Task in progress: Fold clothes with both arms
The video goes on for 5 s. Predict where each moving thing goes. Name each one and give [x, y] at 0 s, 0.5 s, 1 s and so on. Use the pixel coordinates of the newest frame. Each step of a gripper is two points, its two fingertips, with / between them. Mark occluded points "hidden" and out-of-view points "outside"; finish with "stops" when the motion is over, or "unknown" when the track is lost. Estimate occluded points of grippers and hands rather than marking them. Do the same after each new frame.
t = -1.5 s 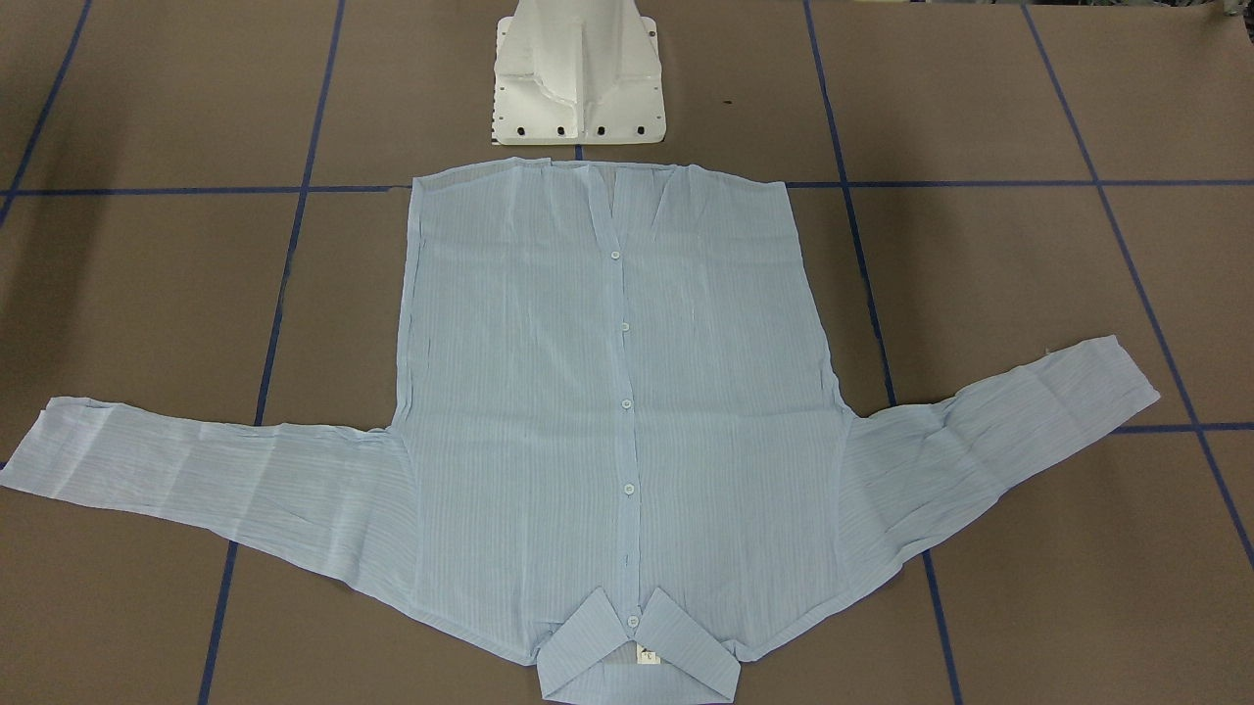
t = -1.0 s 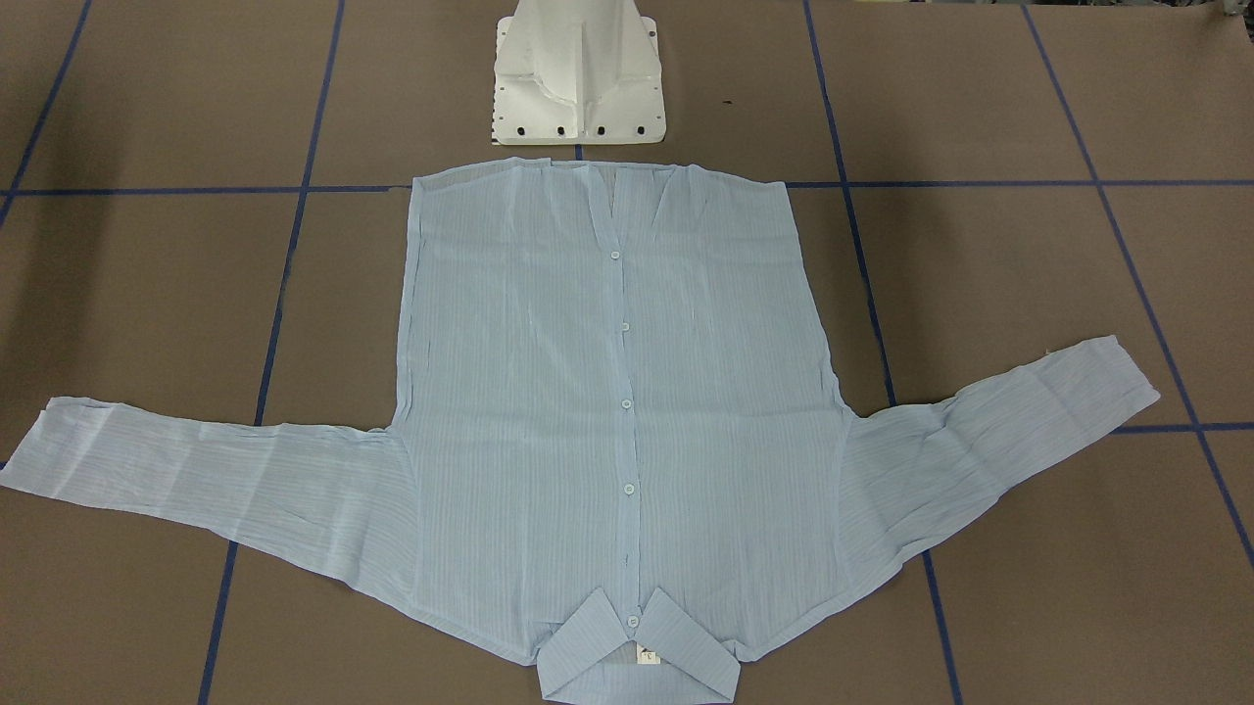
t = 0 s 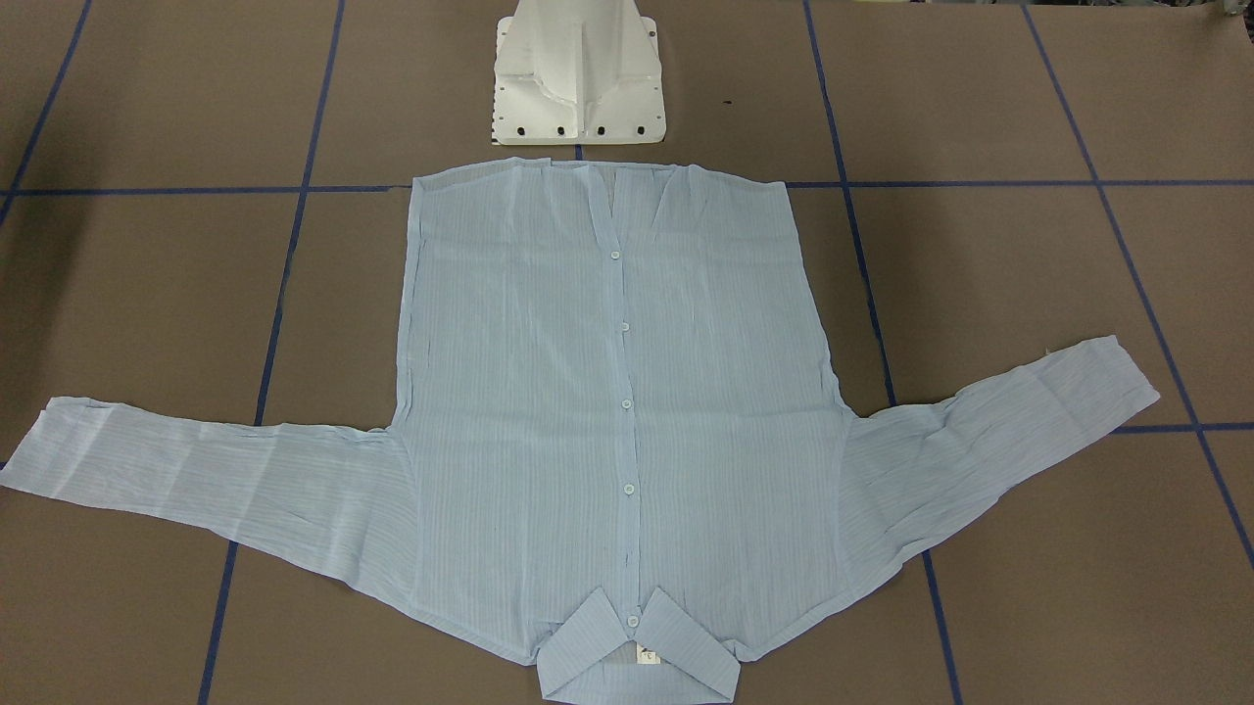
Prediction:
light blue button-up shirt: [607, 427] [607, 427] [607, 427] [607, 427] [607, 427] [607, 427] [608, 427] [612, 427] [621, 426] [636, 425] [651, 423]
robot's right gripper: outside outside [12, 459]/outside [34, 462]/outside [38, 466]/outside [35, 468]/outside [24, 474]/[23, 474] [39, 478]/[38, 478] [162, 489]/[161, 489] [407, 475]/[406, 475] [595, 432]/[595, 432]

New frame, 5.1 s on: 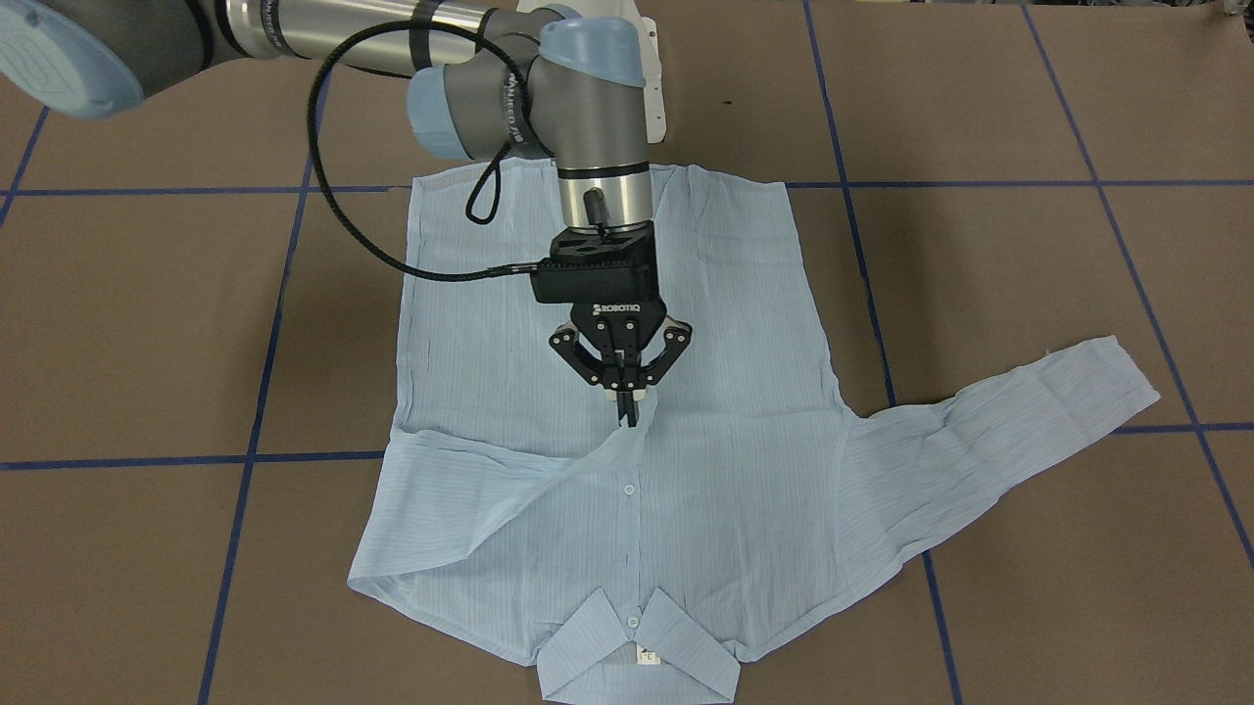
robot's left gripper: outside outside outside outside outside [1239, 336]/[1175, 323] [1178, 341]/[1128, 333] [1146, 344]/[1105, 339] [1134, 344]/[1094, 339] [1130, 348]/[1091, 344] [1124, 354]/[1087, 349]
robot's right gripper: [627, 425]/[626, 425] [697, 421]/[696, 421] [775, 406]/[730, 407] [720, 465]/[629, 454] [470, 506]/[372, 513] [182, 480]/[75, 503] [92, 438]/outside [86, 433]/outside stops

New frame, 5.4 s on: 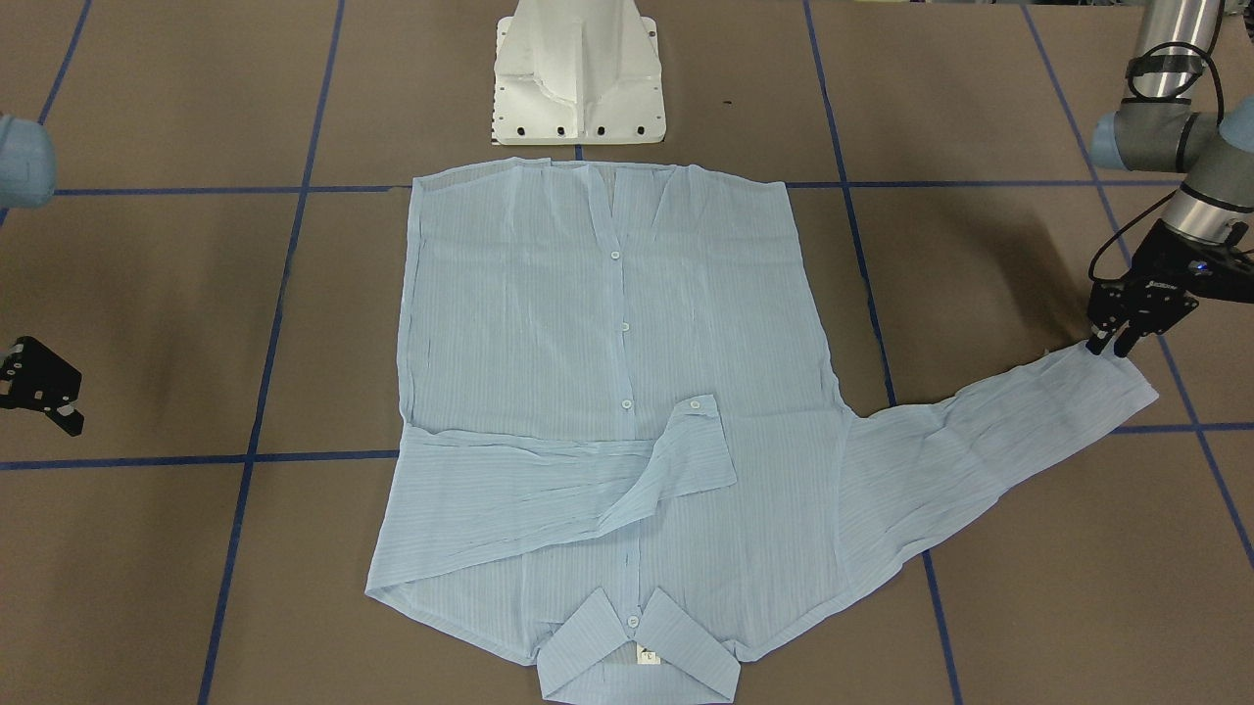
light blue button-up shirt: [656, 423] [656, 423] [655, 423] [648, 424] [640, 425] [633, 425] [627, 425] stops
robot's left gripper: [1116, 355]/[1089, 352] [1105, 354]/[1098, 353] [1091, 352]/[1090, 352] [1047, 385]/[1046, 384] [968, 442]/[967, 441] [823, 472]/[822, 471] [664, 440]/[663, 439] [583, 413]/[582, 412] [546, 407]/[522, 396] [580, 394]/[514, 365] [695, 325]/[627, 297]
robot's right gripper: [77, 429]/outside [76, 429]/outside [77, 428]/outside [77, 428]/outside [78, 428]/outside [78, 428]/outside [78, 428]/outside [77, 429]/outside [78, 431]/outside [136, 425]/[41, 442] [306, 328]/[229, 334]

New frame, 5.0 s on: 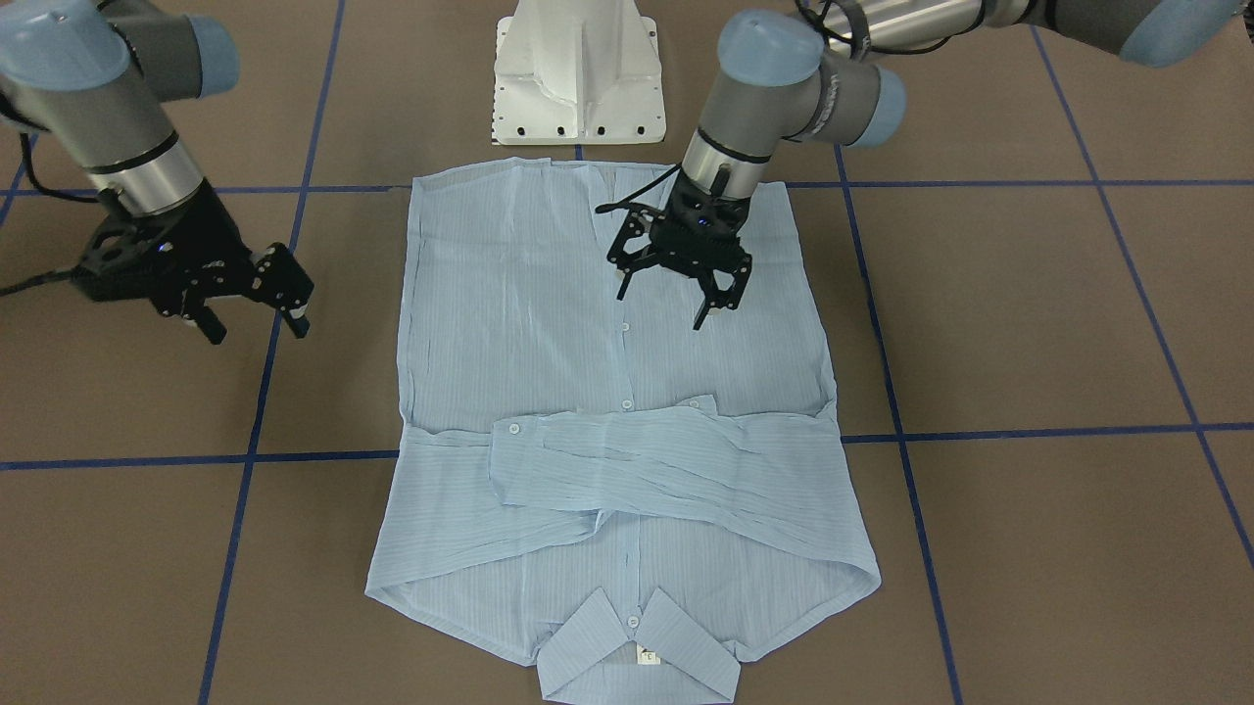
robot's left gripper: [688, 330]/[619, 302] [780, 235]/[717, 218] [777, 176]/[722, 170] [780, 183]/[738, 182] [787, 190]/[747, 189] [786, 195]/[751, 194] [767, 196]/[766, 196] stops
robot's right gripper: [300, 337]/[223, 343] [387, 223]/[321, 227] [419, 193]/[356, 199] [421, 191]/[358, 198] [421, 191]/[358, 198] [420, 192]/[357, 199] [418, 193]/[355, 200] [416, 197]/[360, 199] [418, 196]/[379, 196] [425, 188]/[393, 189] [431, 187]/[402, 189]

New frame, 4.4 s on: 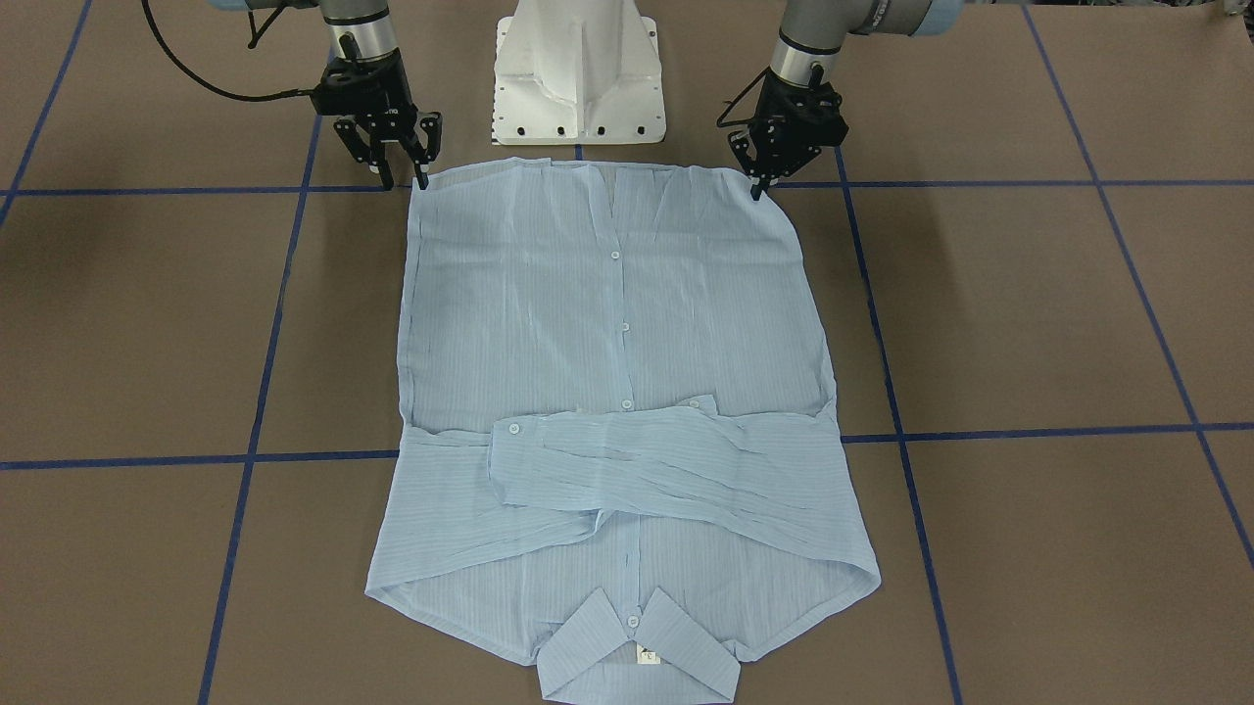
light blue button-up shirt: [621, 425] [621, 425] [621, 425] [619, 417] [612, 382] [604, 347] [599, 327] [606, 365] [612, 394] stops
robot's left gripper: [757, 199]/[756, 199] [758, 201]/[758, 201] [760, 202]/[760, 201] [758, 198]/[757, 198] [758, 83]/[758, 83] [769, 13]/[768, 12] [777, 192]/[777, 192] [836, 316]/[835, 316] [832, 426]/[832, 426] [841, 461]/[841, 461] [852, 429]/[810, 423]
robot's right gripper: [424, 189]/[392, 190] [431, 187]/[399, 189] [431, 188]/[414, 188] [423, 186]/[423, 186] [384, 85]/[384, 85] [355, 30]/[354, 30] [389, 139]/[389, 139] [396, 286]/[396, 286] [393, 443]/[393, 443] [380, 480]/[379, 480] [407, 461]/[361, 457]

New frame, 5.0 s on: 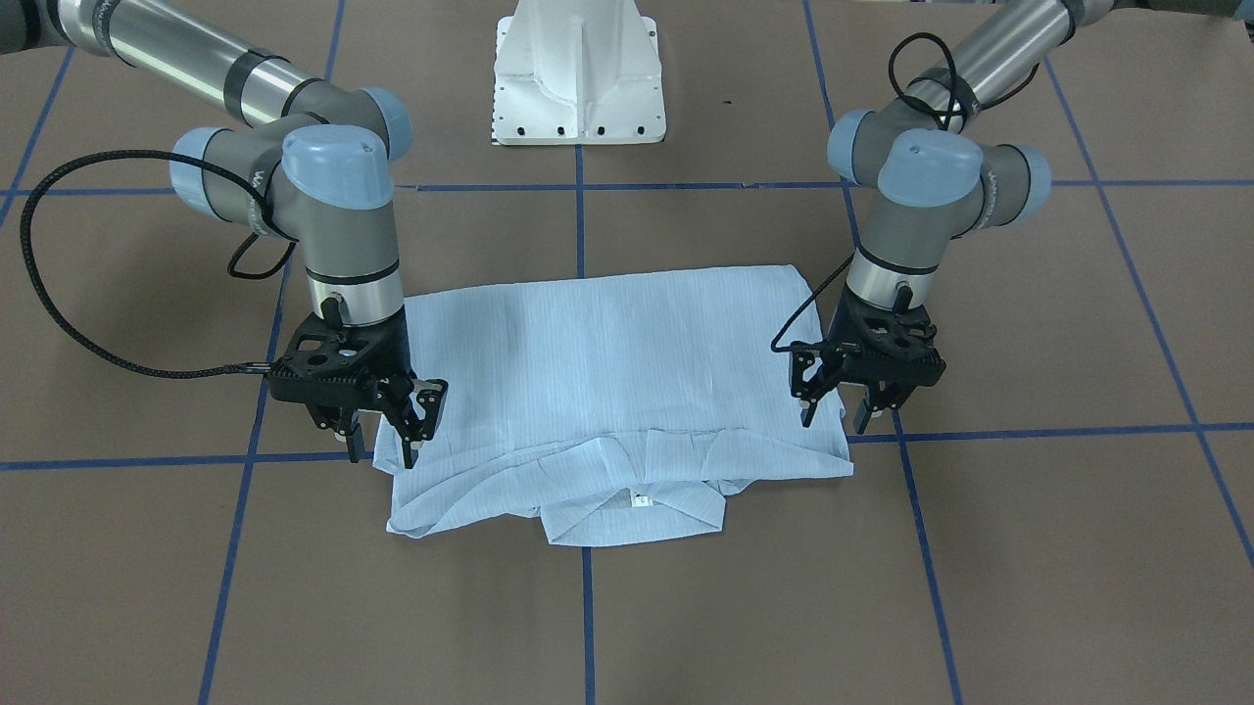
light blue button-up shirt: [613, 398] [613, 398] [613, 398] [613, 398] [632, 403] [676, 416] [708, 445] [726, 491] [733, 501] stops
robot's left gripper: [850, 433]/[812, 429] [845, 340]/[779, 328] [808, 293]/[753, 284] [792, 290]/[755, 284] [779, 286]/[778, 286] [863, 337]/[862, 337] [943, 506]/[942, 506] [897, 640]/[894, 640] [945, 597]/[888, 584] [999, 479]/[918, 456] [1009, 436]/[930, 414]
robot's right gripper: [405, 464]/[365, 460] [402, 422]/[321, 417] [401, 419]/[320, 415] [401, 419]/[320, 415] [403, 418]/[321, 414] [409, 414]/[328, 410] [437, 397]/[358, 395] [468, 370]/[391, 370] [520, 348]/[445, 339] [584, 309]/[525, 283] [621, 313]/[587, 287]

